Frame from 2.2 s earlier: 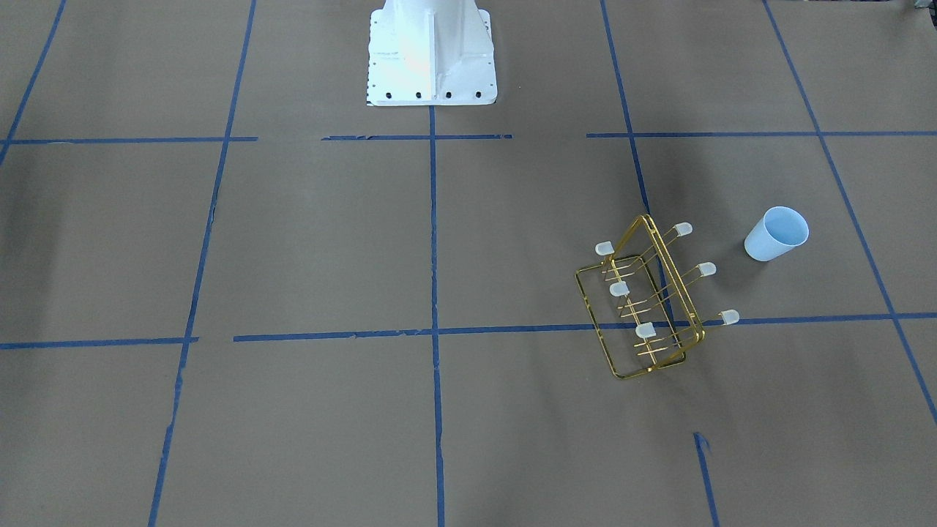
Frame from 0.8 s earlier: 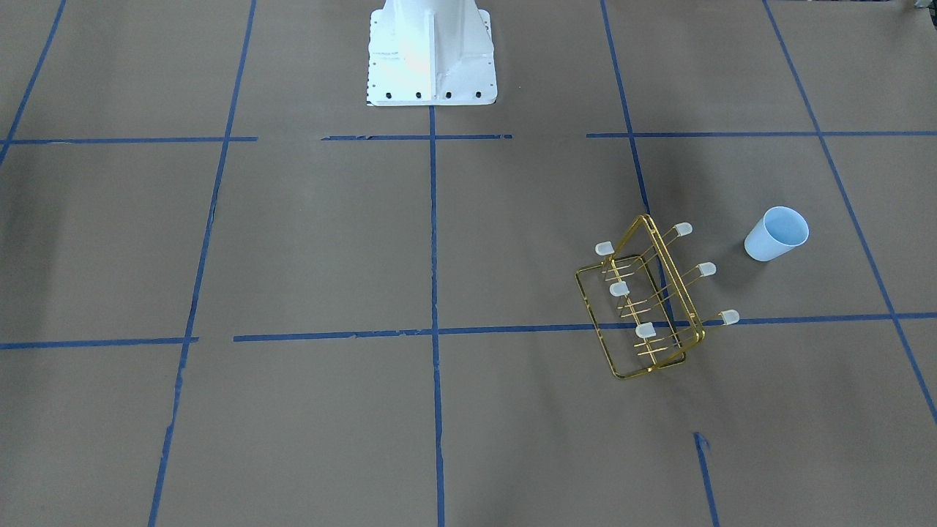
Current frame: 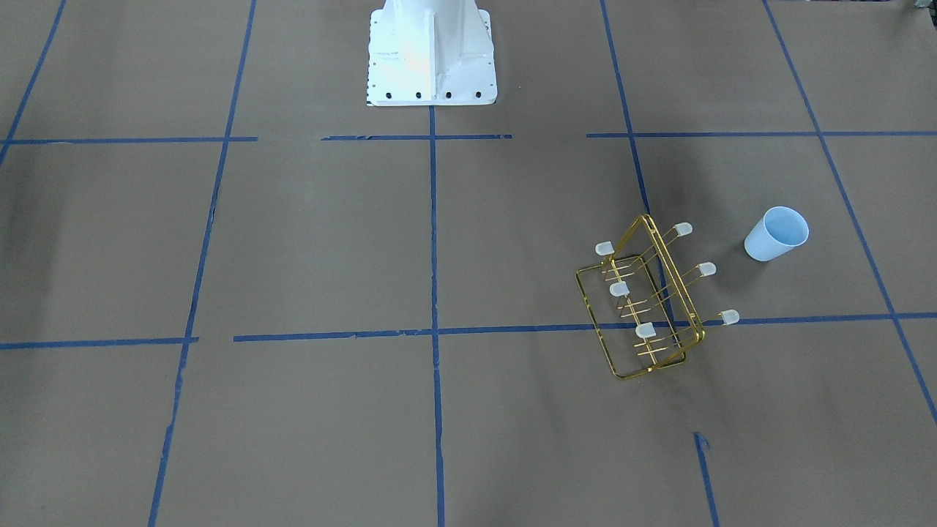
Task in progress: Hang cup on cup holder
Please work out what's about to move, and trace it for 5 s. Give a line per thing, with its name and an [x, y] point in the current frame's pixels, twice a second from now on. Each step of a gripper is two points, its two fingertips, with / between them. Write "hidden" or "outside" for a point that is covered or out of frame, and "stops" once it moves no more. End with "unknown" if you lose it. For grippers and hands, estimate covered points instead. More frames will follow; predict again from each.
robot's left gripper: outside outside outside outside/[888, 237] [901, 252]/[837, 233] [835, 238]/[784, 224] [848, 220]/[799, 212] [870, 204]/[822, 203] [858, 202]/[809, 204] [836, 205]/[788, 208] [820, 212]/[772, 215]

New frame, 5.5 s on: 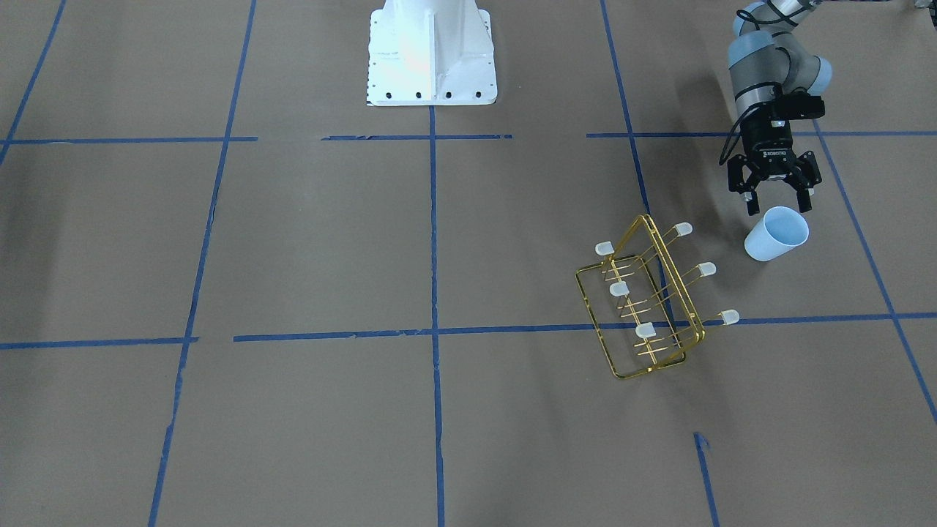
light blue cup: [776, 234] [776, 234] [776, 234] [776, 234] [777, 236] [781, 242] [778, 242] [773, 240] [772, 234] [787, 217] [803, 202]
robot's left gripper: [805, 213]/[757, 216] [795, 218]/[748, 220] [793, 220]/[747, 222] [790, 227]/[744, 229] [811, 245]/[765, 250] [804, 256]/[760, 262] [795, 256]/[752, 261] [782, 259]/[745, 262] [772, 259]/[742, 261] [792, 243]/[757, 245] [832, 219]/[786, 225]

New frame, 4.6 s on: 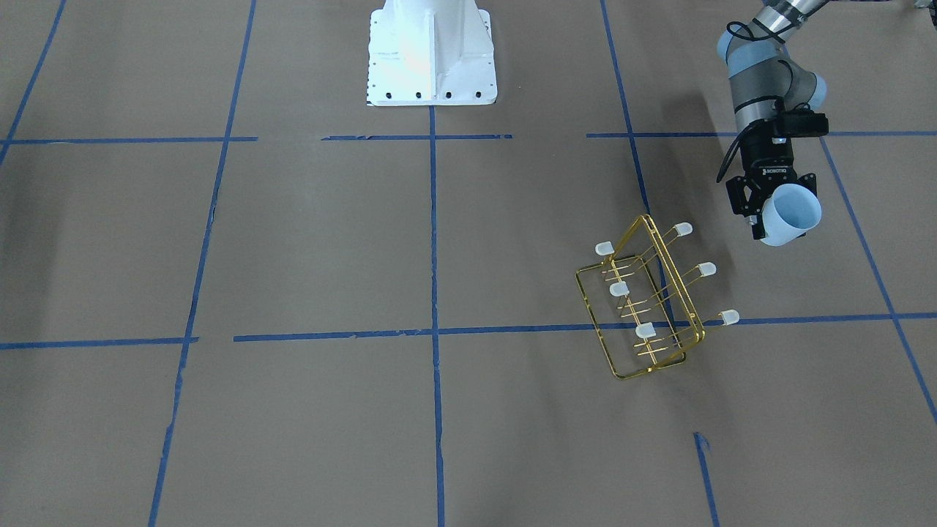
light blue cup: [789, 215] [806, 200] [822, 185] [843, 172] [867, 162] [849, 160] [809, 168] [766, 186] [743, 201] [730, 213] [720, 219]
robot's left gripper: [796, 240]/[760, 242] [840, 216]/[791, 223] [865, 202]/[811, 218] [896, 174]/[848, 203] [916, 152]/[891, 184] [890, 145]/[887, 172] [835, 155]/[842, 177] [785, 177]/[800, 194] [756, 196]/[775, 210] [746, 208]/[766, 220] [734, 213]/[754, 225]

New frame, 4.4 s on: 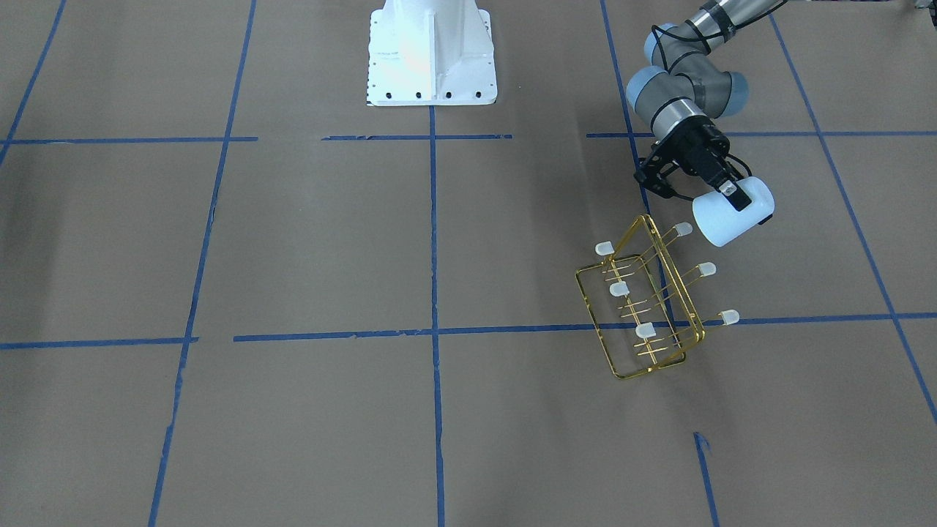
light blue cup: [732, 212] [721, 218] [711, 224] [700, 231] [688, 240] [676, 248] stops
robot's left gripper: [747, 207]/[767, 219] [736, 211]/[756, 224] [723, 220]/[744, 232] [714, 227]/[736, 238] [705, 232]/[727, 242] [698, 229]/[724, 243] [696, 226]/[725, 241] [707, 209]/[733, 229] [745, 187]/[755, 216] [777, 190]/[753, 226] [777, 204]/[722, 228]

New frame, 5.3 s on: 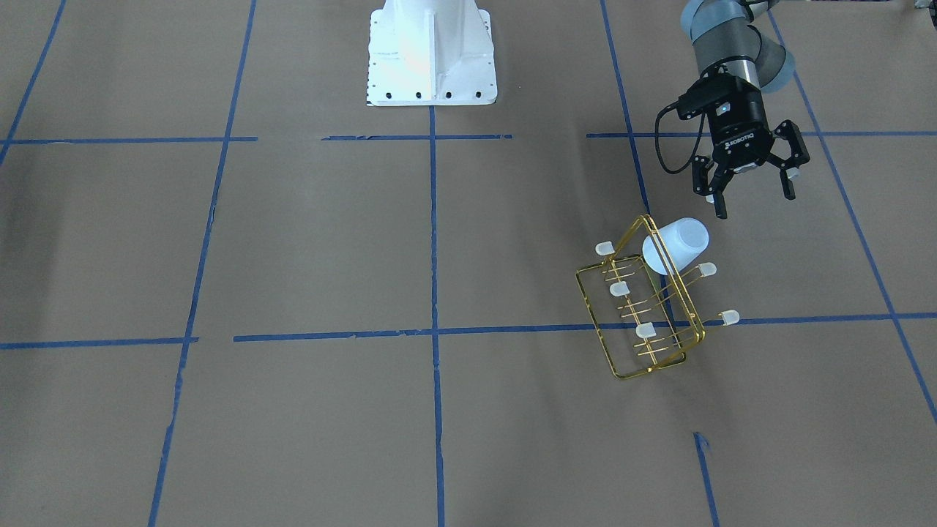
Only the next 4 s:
robot's left gripper: [787, 200]/[725, 219] [760, 204]/[695, 203] [728, 214]/[671, 192] [798, 228]/[739, 200] [888, 247]/[825, 228] [930, 230]/[874, 220] outside/[933, 201] outside outside

